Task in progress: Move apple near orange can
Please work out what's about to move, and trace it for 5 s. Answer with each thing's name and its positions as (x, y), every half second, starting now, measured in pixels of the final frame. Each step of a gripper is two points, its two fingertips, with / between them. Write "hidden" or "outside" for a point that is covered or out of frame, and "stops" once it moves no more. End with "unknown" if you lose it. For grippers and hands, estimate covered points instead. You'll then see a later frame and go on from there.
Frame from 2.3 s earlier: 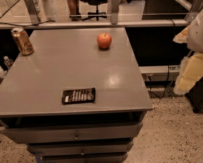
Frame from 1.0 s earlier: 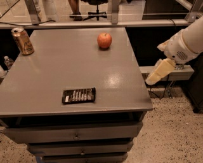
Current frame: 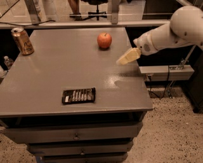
red apple: (104, 41) (104, 41) (104, 41) (104, 41) (104, 41) (105, 39) (105, 39) (102, 37) (90, 35) (77, 34) (67, 36)
robot gripper with yellow padded fingers: (118, 63)/(134, 41) (108, 58)/(123, 38) (97, 53)/(112, 35) (95, 52)/(109, 34) (95, 51)/(108, 36) (98, 46)/(105, 37) (98, 46)/(103, 38) (95, 44)/(100, 36) (84, 41)/(88, 34) (71, 41)/(76, 34) (61, 43)/(65, 36)

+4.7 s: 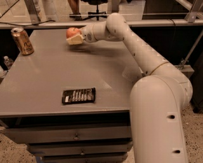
red apple: (74, 35) (65, 37) (58, 38) (52, 40) (48, 41) (44, 43) (41, 45) (40, 46) (39, 46) stops
robot gripper with yellow padded fingers: (68, 42)/(72, 34) (59, 44)/(63, 36) (52, 46)/(56, 38) (46, 47)/(50, 39) (42, 49)/(46, 41) (38, 51)/(42, 43) (35, 53)/(39, 45) (34, 53)/(38, 45) (33, 53)/(37, 45) (31, 57)/(39, 41) (34, 57)/(45, 39)

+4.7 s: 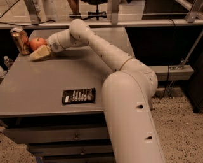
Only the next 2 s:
robot gripper with yellow padded fingers: (30, 58)/(40, 40) (36, 56)/(48, 38) (41, 54)/(56, 36) (58, 44)/(73, 24) (75, 34)/(90, 12)

